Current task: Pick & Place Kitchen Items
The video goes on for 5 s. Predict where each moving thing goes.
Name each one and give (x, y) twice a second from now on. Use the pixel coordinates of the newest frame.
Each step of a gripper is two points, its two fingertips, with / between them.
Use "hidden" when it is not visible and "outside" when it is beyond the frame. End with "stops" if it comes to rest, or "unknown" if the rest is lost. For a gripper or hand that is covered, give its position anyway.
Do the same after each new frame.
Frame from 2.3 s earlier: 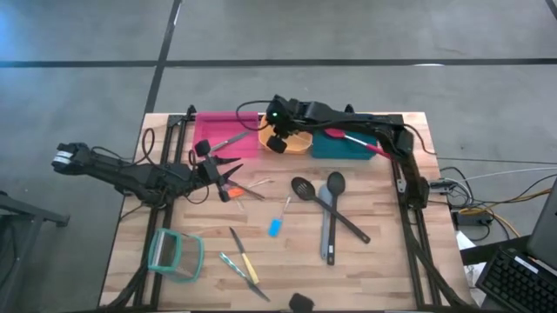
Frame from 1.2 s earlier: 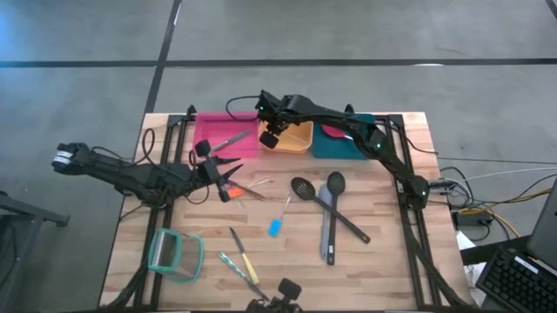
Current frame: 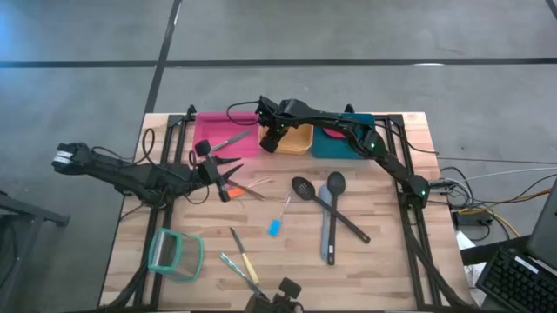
robot's left gripper: (240, 158)/(242, 163) (240, 159)/(242, 163) (240, 159)/(242, 164) (240, 159)/(242, 164) (240, 159)/(242, 164) (240, 159)/(242, 163) (241, 161)/(243, 166) (239, 177)/(240, 182) (240, 180)/(241, 188) (232, 173)/(232, 183) (231, 179)/(230, 188)
robot's right gripper: (271, 137)/(273, 134) (270, 135)/(274, 128) (278, 134)/(282, 127) (284, 137)/(286, 133) (311, 156)/(311, 156) (338, 165)/(338, 165) (358, 181)/(358, 181) stops

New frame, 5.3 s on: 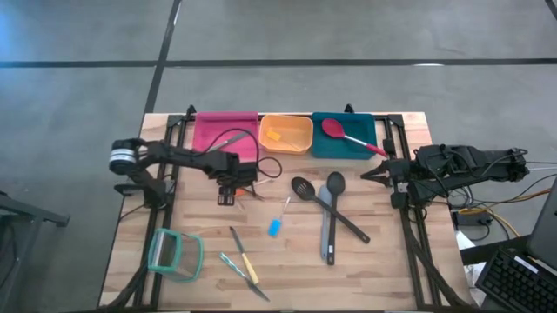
copper-colored table knife: (245, 189) (245, 189) (248, 184) (251, 179) (251, 169) (242, 158) (238, 145) (259, 149) (264, 168) (265, 177) (269, 178)
robot's left gripper: (231, 179)/(230, 188) (234, 180)/(233, 189) (234, 181)/(234, 186) (234, 183)/(234, 183) (235, 176)/(235, 177) (233, 158)/(233, 158) (231, 141)/(231, 141) (263, 142)/(263, 142) (266, 175)/(266, 175) (271, 179)/(271, 179) (271, 178)/(271, 178)
robot's right gripper: (361, 178)/(361, 178) (361, 178)/(361, 178) (361, 179)/(360, 178) (360, 179)/(360, 179) (360, 179)/(360, 179) (360, 179)/(360, 179) (360, 179)/(360, 179) (355, 173)/(355, 173) (334, 172)/(334, 171) (303, 171)/(305, 164) (276, 178)/(278, 164)

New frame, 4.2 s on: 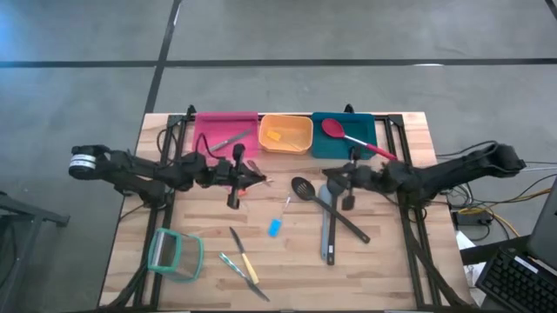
copper-colored table knife: (262, 177) (268, 178) (269, 178) (269, 178) (269, 178) (276, 173) (291, 169) (300, 171) (305, 175) stops
robot's left gripper: (266, 178)/(266, 178) (271, 178)/(271, 178) (271, 178)/(271, 178) (271, 178)/(271, 178) (272, 178)/(272, 178) (272, 175)/(272, 182) (272, 175)/(271, 183) (276, 168)/(276, 176) (289, 167)/(289, 175) (291, 176)/(290, 184) (292, 170)/(291, 178)
robot's right gripper: (321, 171)/(321, 170) (291, 178)/(293, 166) (271, 178)/(272, 165) (264, 177)/(265, 169) (265, 173)/(265, 173) (267, 171)/(267, 170) (295, 166)/(295, 165) (315, 176)/(315, 176) stops

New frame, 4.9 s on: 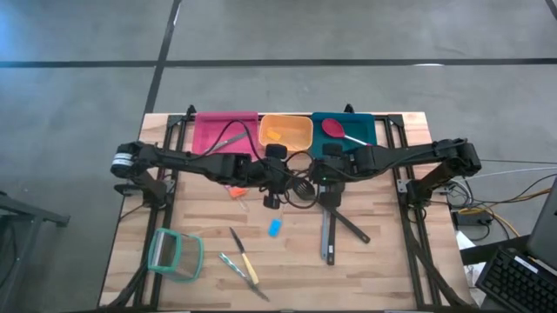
copper-colored table knife: (305, 174) (304, 175) (304, 176) (299, 174) (297, 175) (297, 175) (293, 172) (268, 159) (235, 143) (221, 138) (220, 139)
robot's left gripper: (293, 170)/(292, 178) (290, 165)/(289, 173) (292, 168)/(292, 177) (295, 169)/(295, 177) (293, 173)/(292, 181) (294, 174)/(293, 178) (292, 174)/(292, 175) (266, 152)/(266, 153) (224, 139)/(224, 140) (210, 137)/(211, 138) (214, 137)/(214, 138)
robot's right gripper: (318, 179)/(318, 178) (318, 182)/(318, 181) (315, 180)/(315, 180) (311, 179)/(311, 178) (308, 179)/(308, 179) (308, 179)/(308, 178) (307, 179)/(307, 177) (313, 177)/(314, 170) (318, 176)/(319, 167) (312, 172)/(314, 162) (313, 170)/(314, 163)

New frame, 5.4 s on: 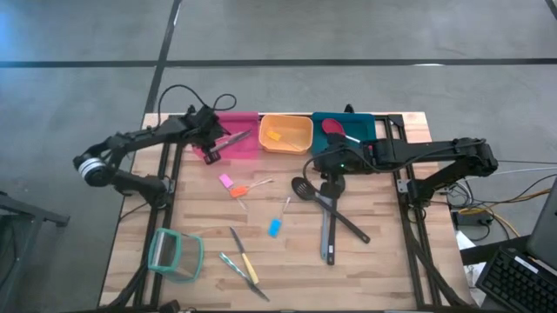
robot's left gripper: (212, 144)/(213, 144) (209, 150)/(209, 151) (206, 145)/(210, 152) (222, 151)/(226, 157) (233, 152)/(234, 161) (233, 152)/(234, 161) (234, 153)/(235, 162) (237, 155)/(238, 162) (244, 154)/(245, 162) (242, 158)/(242, 167) (236, 157)/(237, 166)
robot's right gripper: (313, 168)/(314, 164) (313, 169)/(314, 163) (313, 169)/(314, 164) (314, 168)/(314, 165) (313, 167)/(313, 165) (309, 167)/(309, 162) (310, 169)/(311, 163) (334, 181)/(335, 178) (351, 198)/(352, 196) (343, 215)/(347, 207) (341, 220)/(345, 213)

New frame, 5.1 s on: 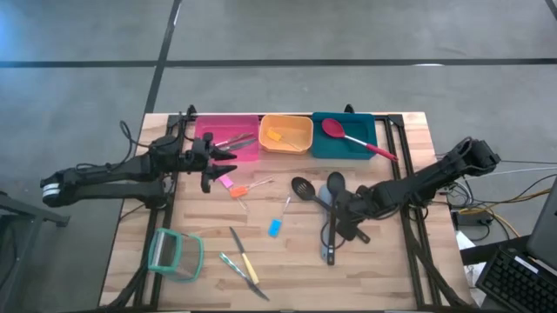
black slotted spoon: (329, 209) (329, 209) (329, 206) (328, 204) (328, 189) (335, 144) (347, 126) (350, 129) (352, 136) (354, 141) (356, 142)
robot's right gripper: (341, 221)/(345, 214) (341, 223)/(345, 215) (342, 225)/(346, 216) (343, 220)/(345, 217) (341, 205)/(343, 202) (345, 160)/(347, 157) (370, 137)/(372, 133) (369, 142)/(371, 139) (369, 150)/(371, 147) stops

